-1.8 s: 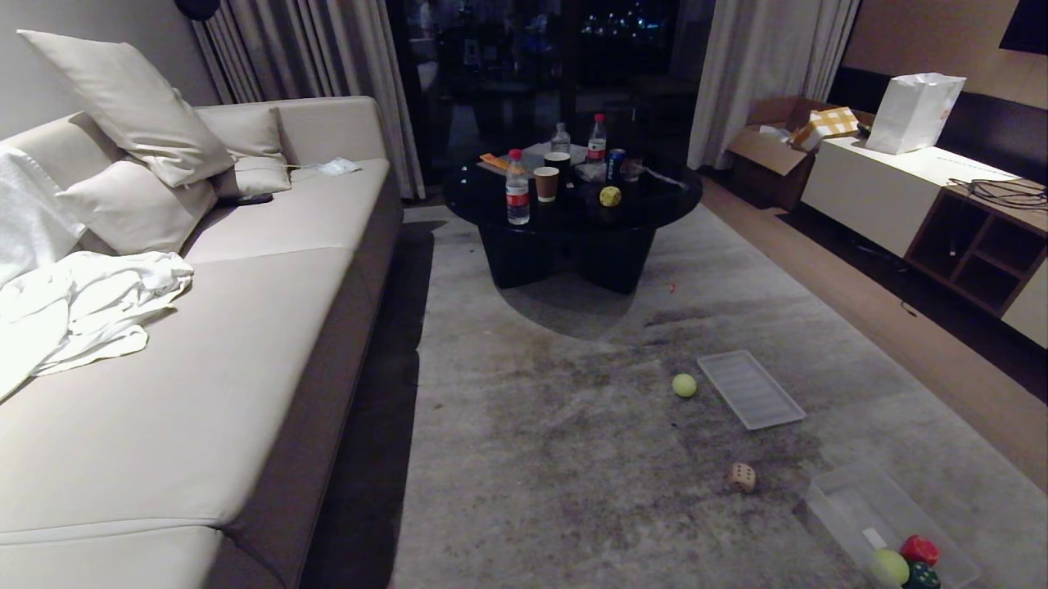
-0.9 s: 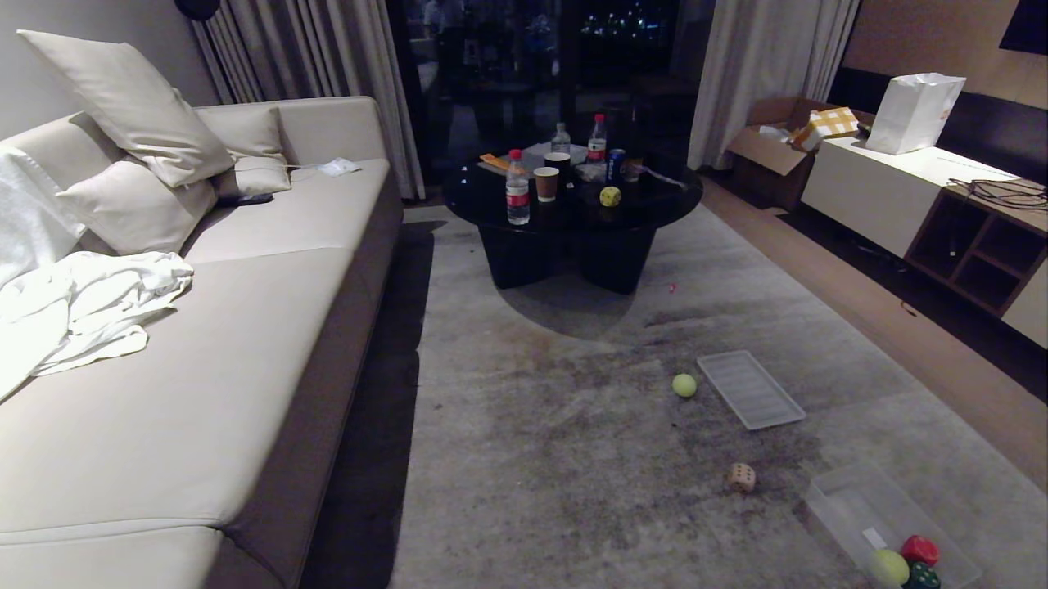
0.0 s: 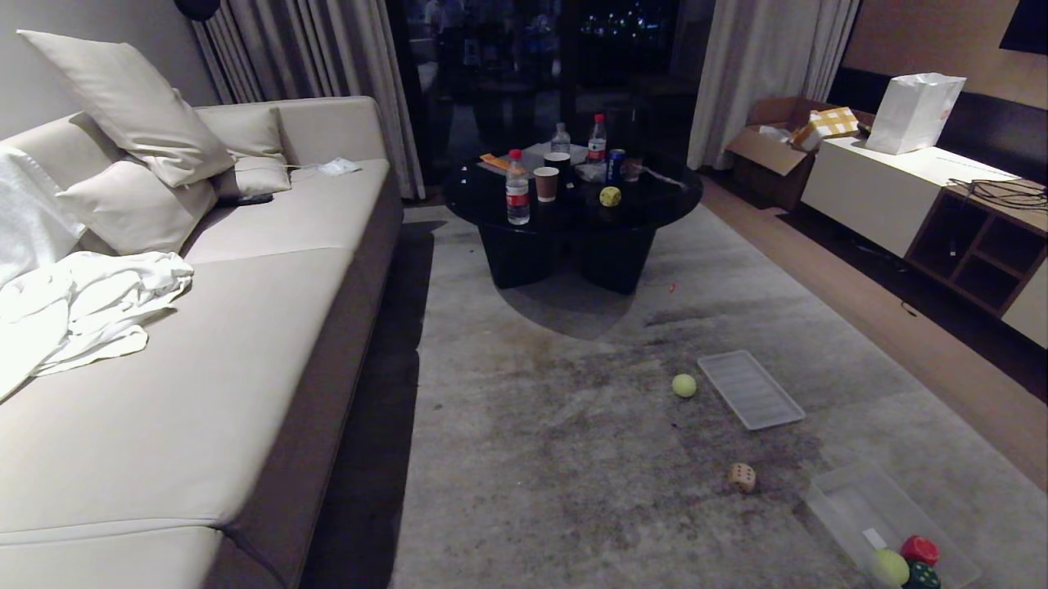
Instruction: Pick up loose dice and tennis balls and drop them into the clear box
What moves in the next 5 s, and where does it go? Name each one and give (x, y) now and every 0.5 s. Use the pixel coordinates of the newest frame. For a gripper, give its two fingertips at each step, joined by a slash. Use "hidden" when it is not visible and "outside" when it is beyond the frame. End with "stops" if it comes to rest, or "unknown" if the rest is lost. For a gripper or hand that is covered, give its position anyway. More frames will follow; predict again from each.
wooden die with black dots: (742, 476) (742, 476) (742, 476) (742, 476) (742, 476) (742, 472) (748, 484) (755, 501) (769, 530) (792, 575) (801, 587)

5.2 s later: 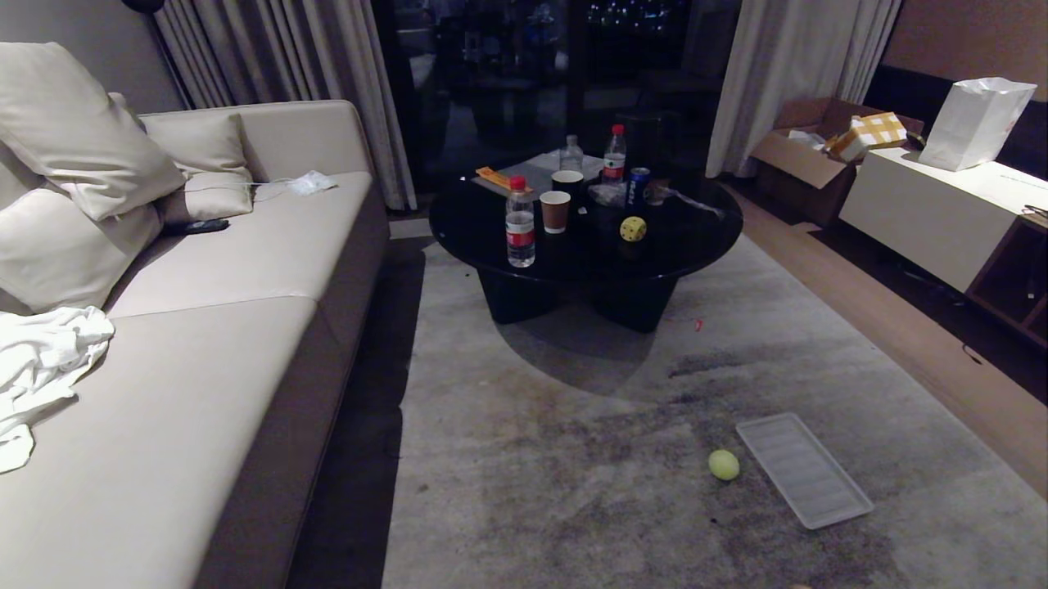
wooden die with black dots: (802, 587) (802, 587) (802, 587) (802, 587) (802, 587) (802, 587) (761, 569) (676, 530) (621, 510) (612, 499) (610, 480)

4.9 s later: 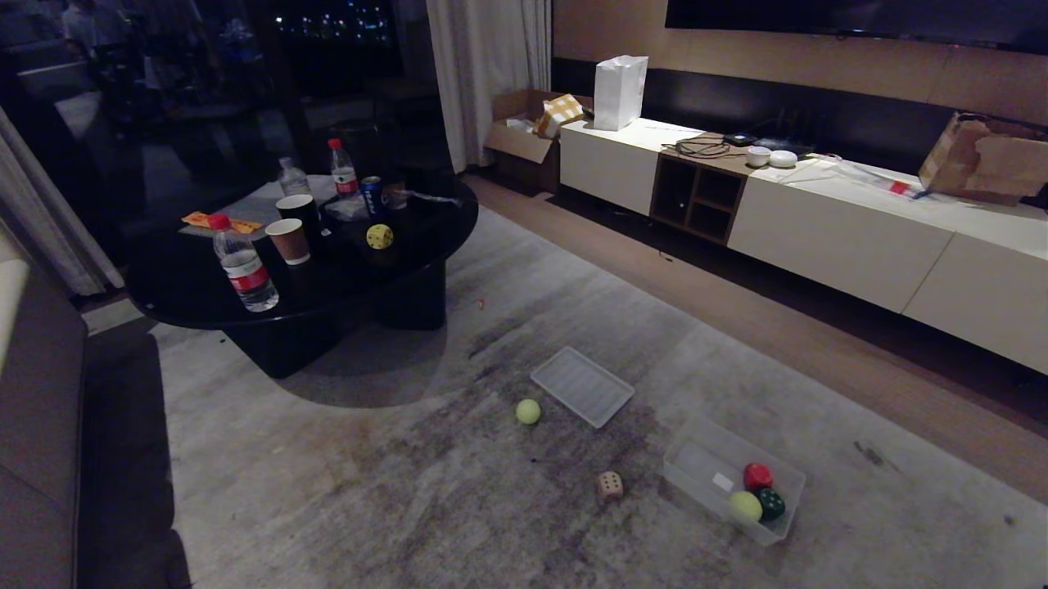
wooden die with black dots: (609, 484) (611, 466) (611, 443) (613, 420) (616, 398) (619, 377) (624, 355) (630, 335) (637, 315) (644, 299) (645, 298)

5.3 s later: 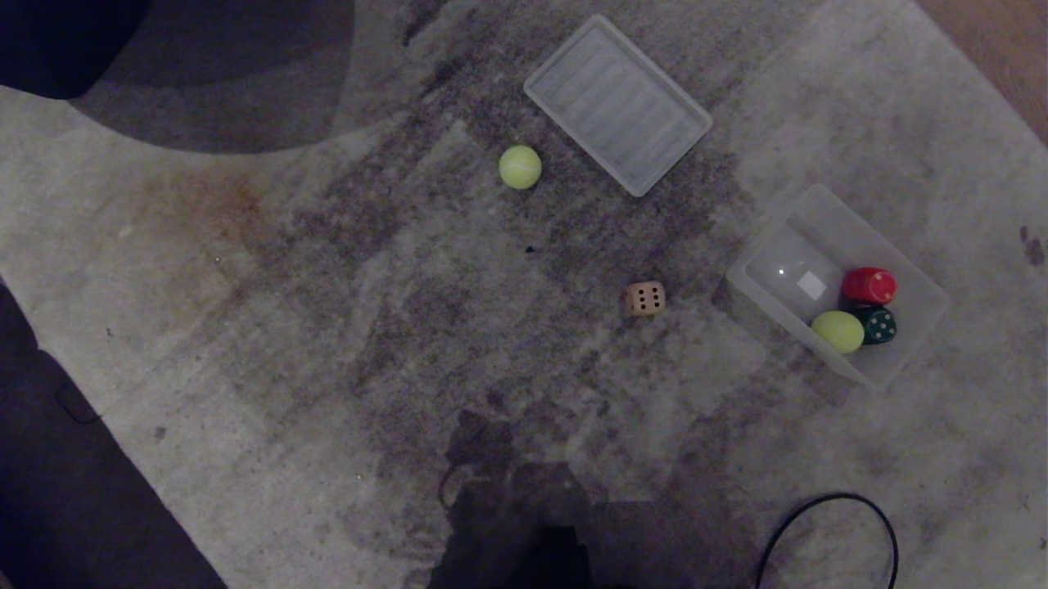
right gripper: outside (881, 389)/(950, 401) (734, 355)/(806, 364) (674, 340)/(744, 348) (649, 332)/(716, 340) (626, 326)/(690, 332) (631, 327)/(695, 332) (636, 328)/(700, 332) (637, 323)/(701, 326) (626, 306)/(690, 309) (619, 299)/(675, 301)

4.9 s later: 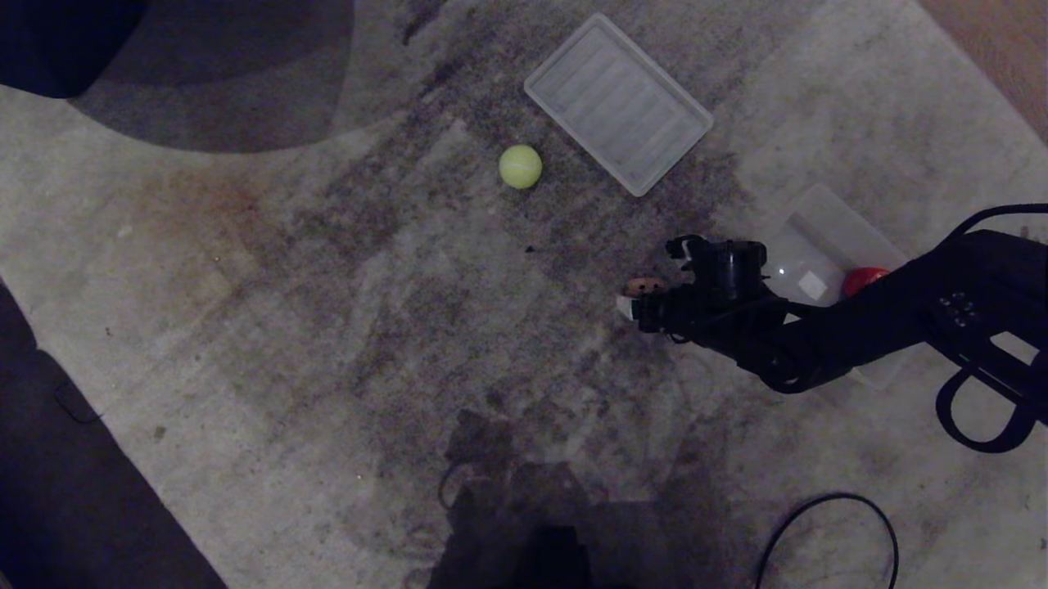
wooden die with black dots: (645, 294) (647, 296) (675, 312) (701, 326) hidden hidden hidden hidden hidden hidden (1030, 520)
right gripper: (617, 303)/(681, 304) (622, 298)/(668, 299) (652, 314)/(694, 314) (680, 329)/(722, 329) outside outside outside outside outside outside outside

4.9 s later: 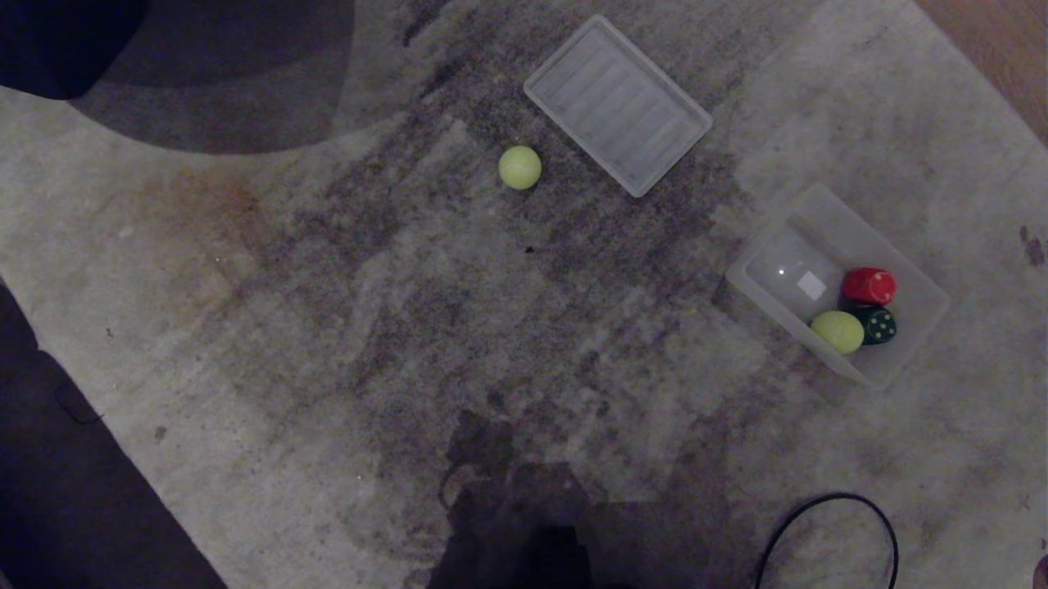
wooden die with black dots: (1043, 576) (992, 366) (893, 288) (814, 254) (807, 258) stops
right gripper: outside (958, 329)/(991, 365) (872, 272)/(900, 303) (801, 243)/(826, 271) (827, 271)/(857, 304) (856, 299)/(893, 336) (983, 501)/(1022, 546) outside outside outside outside

